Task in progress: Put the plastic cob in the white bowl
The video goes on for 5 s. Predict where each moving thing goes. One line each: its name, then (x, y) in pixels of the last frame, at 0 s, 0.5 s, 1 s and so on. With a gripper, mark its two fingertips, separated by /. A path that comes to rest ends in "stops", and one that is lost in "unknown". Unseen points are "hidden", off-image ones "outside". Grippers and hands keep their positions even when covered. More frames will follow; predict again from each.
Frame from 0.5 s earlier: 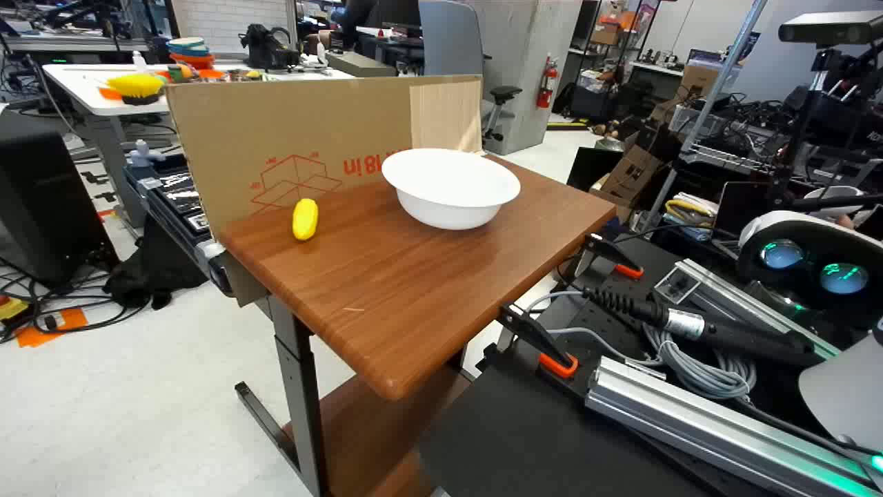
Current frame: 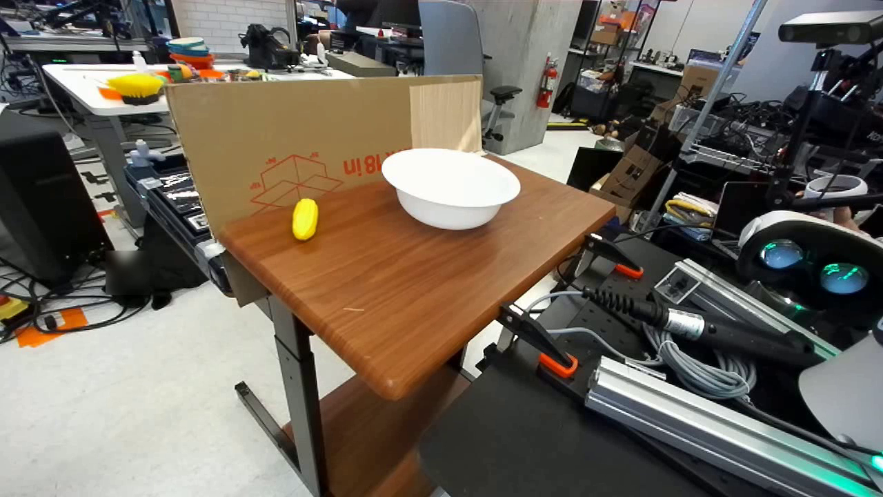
gripper: outside outside (552, 8)/outside (537, 22)/outside (517, 69)/(453, 31) (421, 83)/(352, 39) (354, 120)/(298, 84) (330, 156)/(277, 129) (327, 168)/(275, 145) (343, 193)/(292, 173) (354, 220)/(300, 204)

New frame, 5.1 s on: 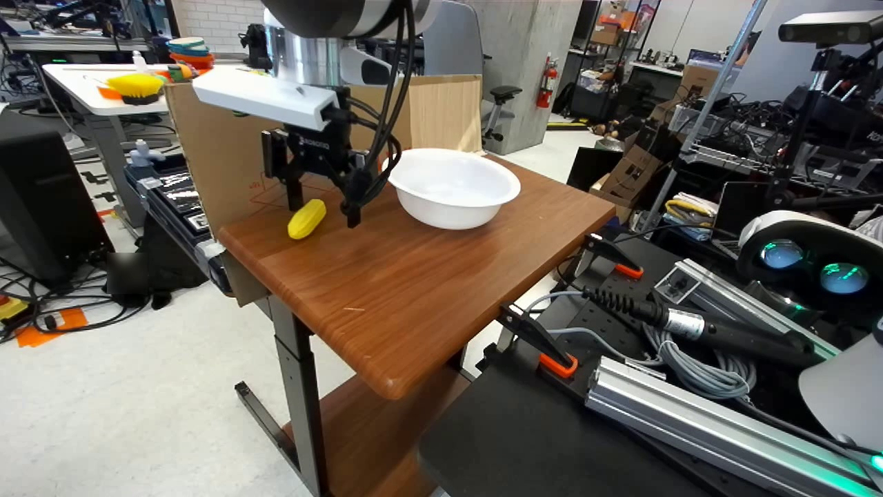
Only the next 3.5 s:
yellow plastic corn cob: (306, 218) (321, 172) (335, 125) (356, 94) (403, 119) (423, 158) (446, 191) (458, 201)
gripper: (354, 222)/(301, 207) (338, 225)/(308, 218) (319, 173)/(299, 167) (381, 92)/(362, 85) (436, 117)/(419, 111) (433, 164)/(416, 159) (455, 190)/(435, 185) (471, 172)/(420, 159)

